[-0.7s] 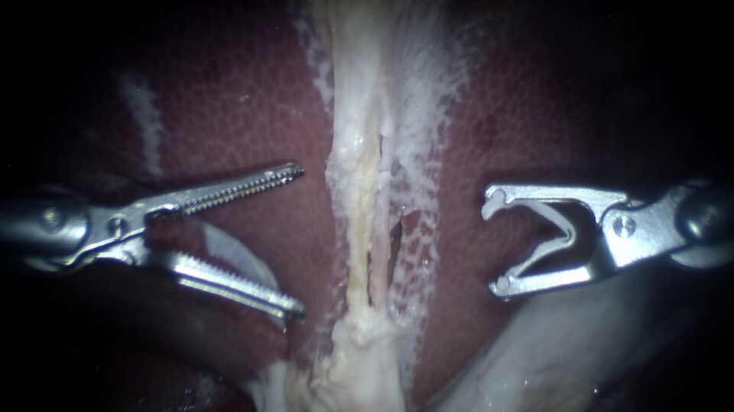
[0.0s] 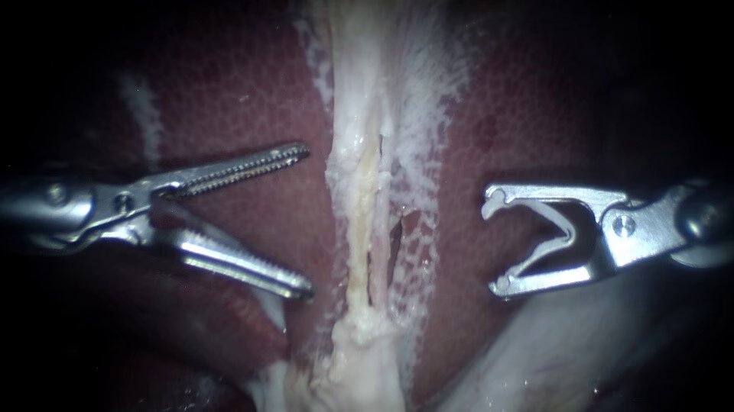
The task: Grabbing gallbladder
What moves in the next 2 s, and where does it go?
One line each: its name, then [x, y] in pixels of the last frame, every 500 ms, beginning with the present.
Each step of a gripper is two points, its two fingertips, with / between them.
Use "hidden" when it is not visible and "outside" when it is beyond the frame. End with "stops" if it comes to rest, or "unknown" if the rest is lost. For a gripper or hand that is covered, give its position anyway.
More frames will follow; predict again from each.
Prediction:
left gripper: [309, 149]/[312, 293] [325, 133]/[331, 268] [337, 136]/[349, 270] [345, 157]/[364, 284] [354, 153]/[368, 260]

